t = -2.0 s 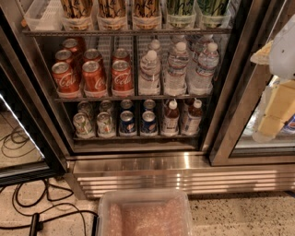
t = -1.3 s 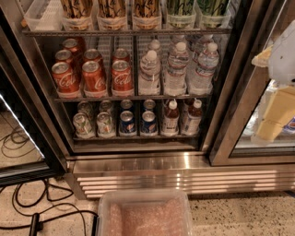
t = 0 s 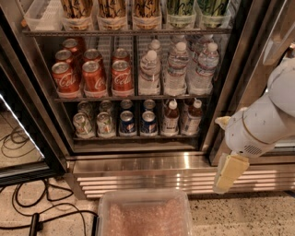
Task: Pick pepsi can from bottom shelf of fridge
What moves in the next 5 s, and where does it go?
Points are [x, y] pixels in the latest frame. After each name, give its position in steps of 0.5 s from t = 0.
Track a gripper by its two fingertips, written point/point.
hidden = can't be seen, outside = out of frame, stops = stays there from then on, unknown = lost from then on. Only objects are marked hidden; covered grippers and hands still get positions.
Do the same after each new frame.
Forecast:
robot gripper: [215, 120]/[218, 192] [200, 133]/[204, 199] [184, 136]/[185, 194] [175, 135]/[173, 189] [176, 137]/[171, 190] [177, 140]/[161, 189] [179, 136]/[153, 180] [179, 136]/[145, 172] [181, 136]/[140, 165] [178, 136]/[140, 163] [172, 136]/[142, 157]

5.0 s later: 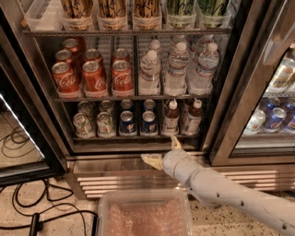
robot gripper: [172, 136]/[142, 157] [167, 134]/[140, 151] [164, 133]/[139, 148] [161, 132]/[137, 144] [160, 130]/[134, 142] [159, 128]/[132, 140] [157, 127]/[134, 136] [158, 125]/[134, 134] [158, 123]/[135, 132] [159, 121]/[136, 129] [160, 117]/[137, 125]

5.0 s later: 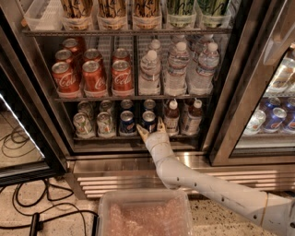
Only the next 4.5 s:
blue pepsi can: [148, 123] [148, 123] [148, 123] [148, 122] [147, 122] [147, 123] [147, 124] [150, 133] [151, 141] [152, 148]
blue pepsi can: [149, 111] [149, 111] [149, 111] [149, 111] [149, 111] [149, 115] [149, 118] [148, 123] stops
robot gripper: [160, 117]/[137, 125] [159, 117]/[138, 124] [158, 118]/[138, 123] [157, 117]/[138, 123] [157, 116]/[137, 123] [157, 117]/[137, 124] [157, 118]/[137, 126] [159, 126]/[140, 137] [159, 133]/[141, 146] [160, 139]/[142, 155]

